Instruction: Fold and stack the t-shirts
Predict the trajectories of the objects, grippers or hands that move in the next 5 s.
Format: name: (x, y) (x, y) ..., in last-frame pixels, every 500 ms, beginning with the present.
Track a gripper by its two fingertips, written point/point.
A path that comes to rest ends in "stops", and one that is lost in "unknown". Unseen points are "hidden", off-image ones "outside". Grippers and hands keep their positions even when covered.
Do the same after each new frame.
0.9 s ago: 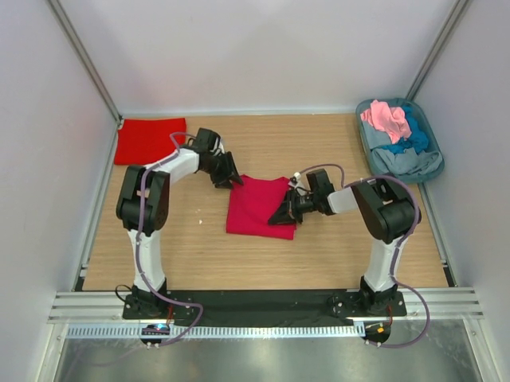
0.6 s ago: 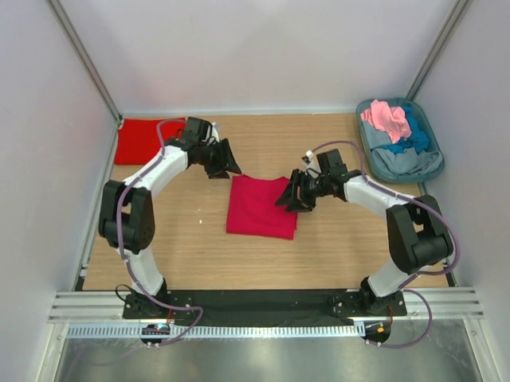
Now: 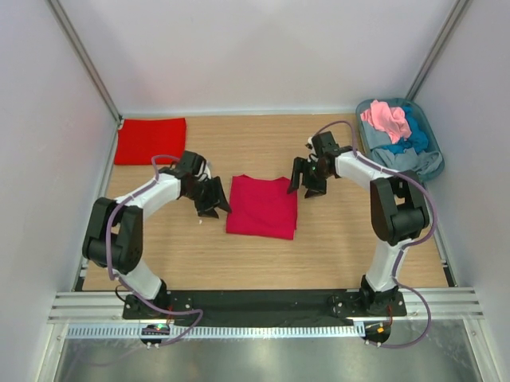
folded magenta t-shirt: (262, 207) (262, 207) (262, 207) (265, 206) (259, 198) (230, 177) (198, 155) (176, 140) (160, 139) (156, 141) (154, 142)
robot's left gripper: (219, 216)/(231, 211) (223, 212)/(234, 207) (229, 206)/(239, 201) (238, 202)/(242, 200) (240, 185)/(240, 185) (216, 163)/(217, 163) (180, 133)/(180, 133) (164, 120)/(165, 120) (138, 127)/(139, 127) (132, 136)/(132, 136) (113, 142)/(126, 135)
robot's right gripper: (288, 192)/(305, 196) (292, 199)/(309, 202) (294, 192)/(311, 195) (297, 194)/(313, 197) (297, 196)/(314, 199) (298, 192)/(315, 197) (294, 186)/(310, 192) (288, 173)/(304, 179) stops

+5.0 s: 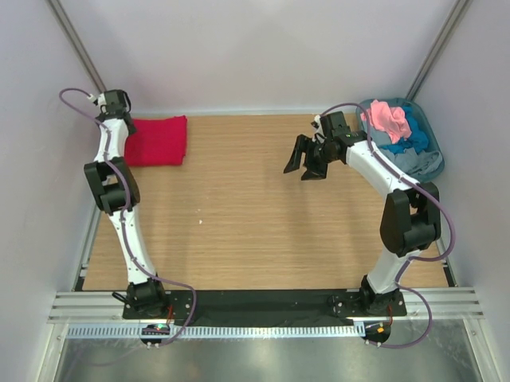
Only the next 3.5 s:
robot's left gripper: (113, 142)/(126, 135) (131, 138)/(140, 134) (121, 151)/(129, 146) (140, 128)/(150, 121) (223, 176)/(237, 171) (230, 178)/(254, 174) (224, 172)/(249, 169) (223, 171)/(248, 168)
robot's right gripper: (285, 172)/(301, 178) (285, 170)/(301, 176) (284, 170)/(300, 177) (285, 166)/(305, 176) (301, 165)/(325, 174) (315, 167)/(339, 175) stops

